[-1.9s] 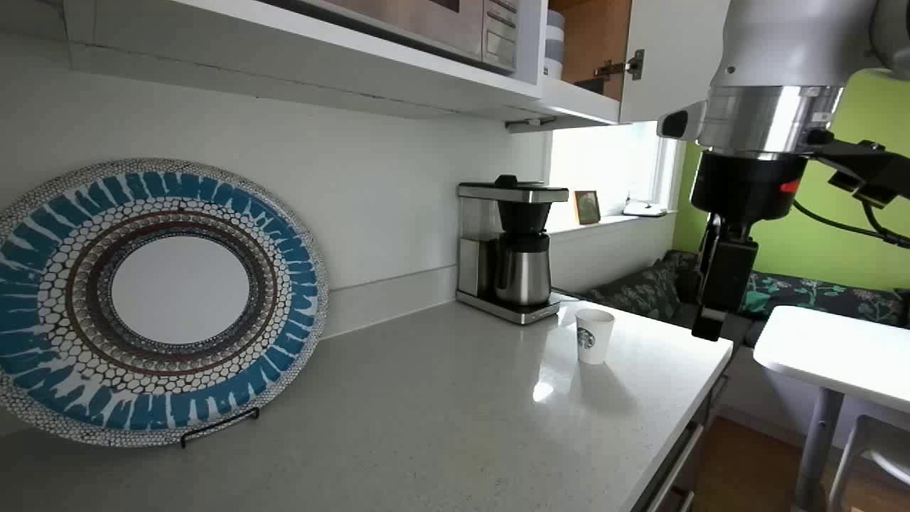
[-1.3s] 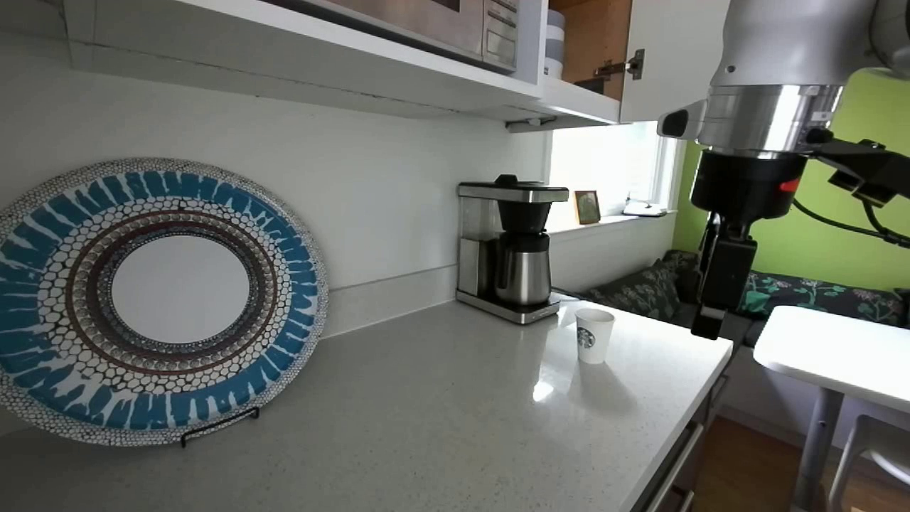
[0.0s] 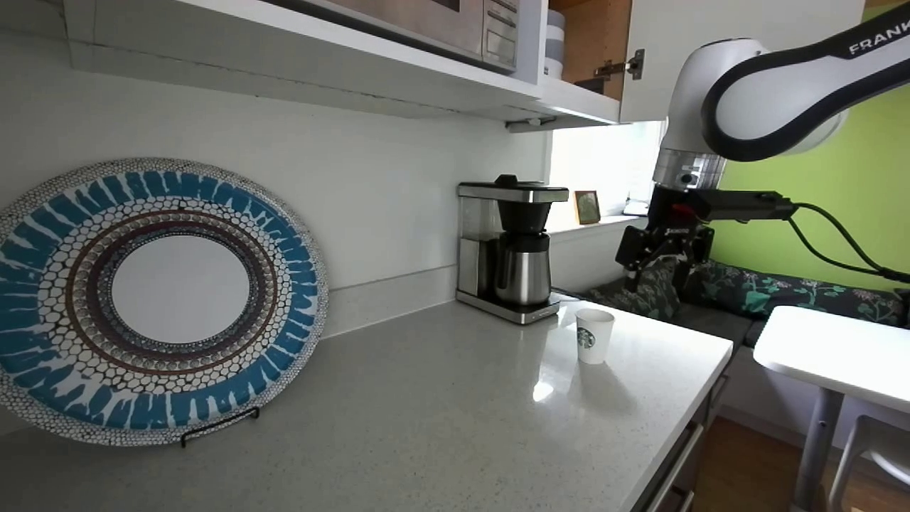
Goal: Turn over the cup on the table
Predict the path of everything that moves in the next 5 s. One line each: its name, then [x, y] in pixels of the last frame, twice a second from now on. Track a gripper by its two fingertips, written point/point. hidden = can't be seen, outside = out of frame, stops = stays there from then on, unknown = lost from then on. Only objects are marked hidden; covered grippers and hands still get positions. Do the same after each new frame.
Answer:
white paper cup: [594, 336] [594, 336] [594, 336] [594, 336] [594, 336] [594, 336] [594, 336] [595, 338] [595, 342] [597, 348] [603, 353]
gripper: [676, 287]/[632, 291] [675, 285]/[632, 289] [675, 285]/[632, 289] [685, 287]/[641, 295] [675, 297]/[633, 307] [657, 307]/[615, 313] [640, 315]/[597, 318] [631, 330]/[587, 329] [649, 339]/[601, 341] [660, 342]/[610, 345] [661, 341]/[612, 344]

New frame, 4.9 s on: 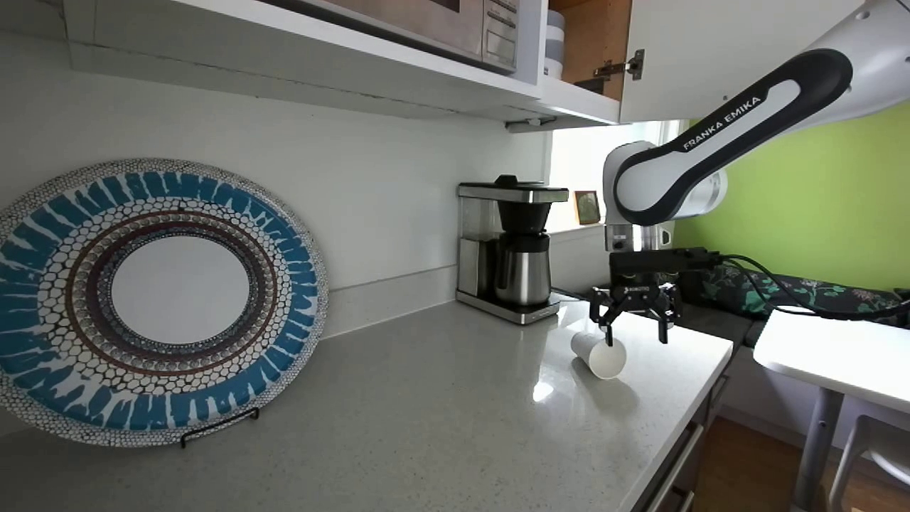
white paper cup: [599, 354] [615, 351] [618, 350] [614, 351] [609, 353] [606, 354] [610, 352] [613, 346] [614, 340] [613, 333] [612, 326]
gripper: [662, 342]/[612, 345] [650, 324]/[604, 326] [635, 315]/[596, 319] [617, 329]/[584, 334] [605, 338]/[573, 339] [607, 341]/[575, 342] [602, 347]/[576, 348] [598, 346]/[579, 347] [609, 327]/[587, 329] [626, 296]/[601, 297] [635, 291]/[609, 292]

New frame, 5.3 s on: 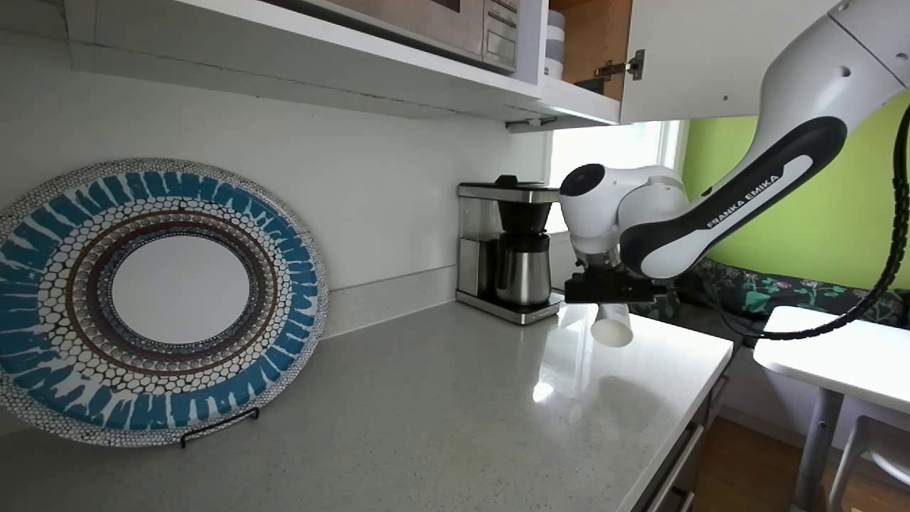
white paper cup: [611, 323] [613, 324] [614, 326] [616, 327] hidden hidden hidden [603, 340] stops
gripper: [627, 303]/[601, 304] [625, 310]/[599, 309] [626, 309]/[601, 307] [628, 303]/[603, 302] [624, 308]/[599, 306] [629, 311]/[592, 307] [624, 306]/[583, 302] [627, 288]/[585, 285] [637, 280]/[594, 277] [650, 286]/[606, 284] [663, 273]/[620, 275]

